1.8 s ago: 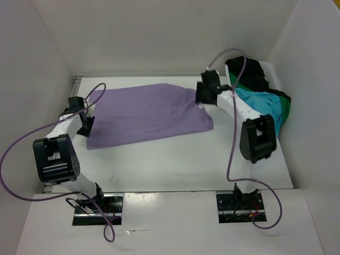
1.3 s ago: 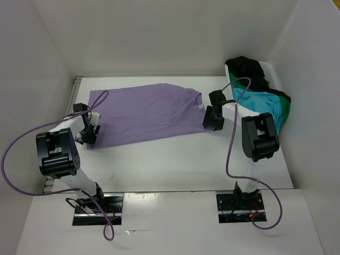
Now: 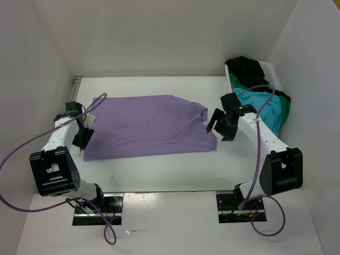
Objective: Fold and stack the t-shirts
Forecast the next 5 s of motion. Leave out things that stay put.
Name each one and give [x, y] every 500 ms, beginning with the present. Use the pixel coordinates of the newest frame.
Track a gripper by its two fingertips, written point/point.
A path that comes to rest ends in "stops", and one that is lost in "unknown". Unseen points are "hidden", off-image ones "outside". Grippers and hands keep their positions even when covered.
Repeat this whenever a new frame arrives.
robot's left gripper: [69, 144]/[81, 149] [104, 104]/[116, 112] [110, 112]/[121, 120] [119, 113]/[129, 122] [142, 109]/[150, 121] [181, 133]/[184, 143] [183, 131]/[186, 138] [183, 131]/[186, 136] [183, 134]/[186, 140] [185, 139]/[185, 139] [184, 138]/[184, 138]
robot's right gripper: [208, 133]/[221, 139] [178, 121]/[192, 120] [188, 129]/[188, 129] [192, 142]/[193, 142] [193, 144]/[198, 145] [210, 129]/[215, 132] [210, 131]/[215, 133] [210, 132]/[215, 134] [209, 132]/[215, 134] [209, 131]/[214, 134] [204, 134]/[212, 137]

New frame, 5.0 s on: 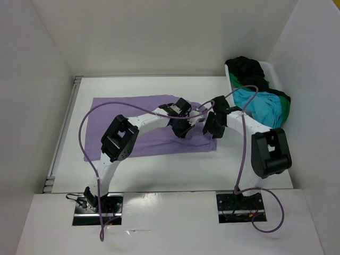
robot's left gripper: [184, 138]/[184, 138] [185, 137]/[185, 137] [186, 129]/[186, 129] [181, 129]/[181, 129] [180, 128]/[180, 128] [174, 121]/[174, 121] [170, 124]/[170, 124] [161, 116]/[171, 124] [88, 122]/[104, 127] [79, 152]/[93, 156] [89, 155]/[89, 155]
robot's right gripper: [204, 134]/[212, 137] [204, 136]/[211, 138] [204, 130]/[211, 132] [201, 135]/[206, 136] [203, 135]/[203, 135] [203, 125]/[203, 125] [201, 121]/[201, 121] [198, 116]/[210, 119] [207, 142]/[219, 149] [209, 143]/[217, 151] [213, 150]/[213, 150]

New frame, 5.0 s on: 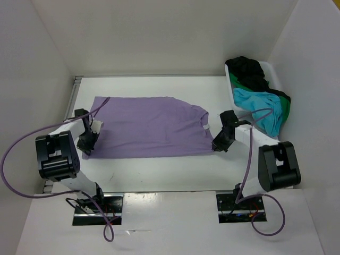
purple t-shirt: [147, 128] [141, 142] [141, 142] [141, 143] stops
robot's left gripper: [89, 155]/[89, 155] [79, 169]/[82, 170] [62, 128]/[76, 133] [79, 115]/[91, 116] [79, 110]/[91, 111] [79, 110]/[91, 111] [83, 105]/[96, 107] [147, 86]/[156, 94] [164, 107]/[171, 115] [166, 121]/[166, 121] [162, 115]/[162, 115]
robot's right gripper: [213, 150]/[213, 150] [217, 151]/[225, 158] [199, 112]/[201, 114] [185, 115]/[188, 115] [180, 122]/[180, 122] [174, 128]/[174, 128] [171, 131]/[174, 130] [198, 115]/[204, 117] [193, 127]/[199, 128] [196, 127]/[196, 127] [188, 137]/[188, 137]

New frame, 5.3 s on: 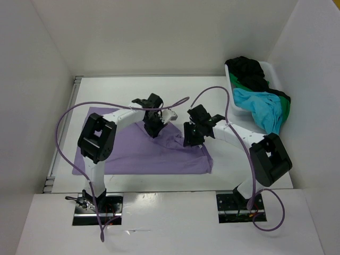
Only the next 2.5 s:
robot's left gripper: [156, 138]/[156, 138] [147, 126]/[154, 134] [97, 100]/[111, 103] [82, 110]/[96, 110] [84, 108]/[97, 107] [97, 109]/[97, 109]
robot's right gripper: [184, 145]/[189, 145] [181, 131]/[187, 130] [166, 110]/[173, 110] [151, 119]/[159, 117] [158, 121]/[160, 120] [166, 111]/[166, 111]

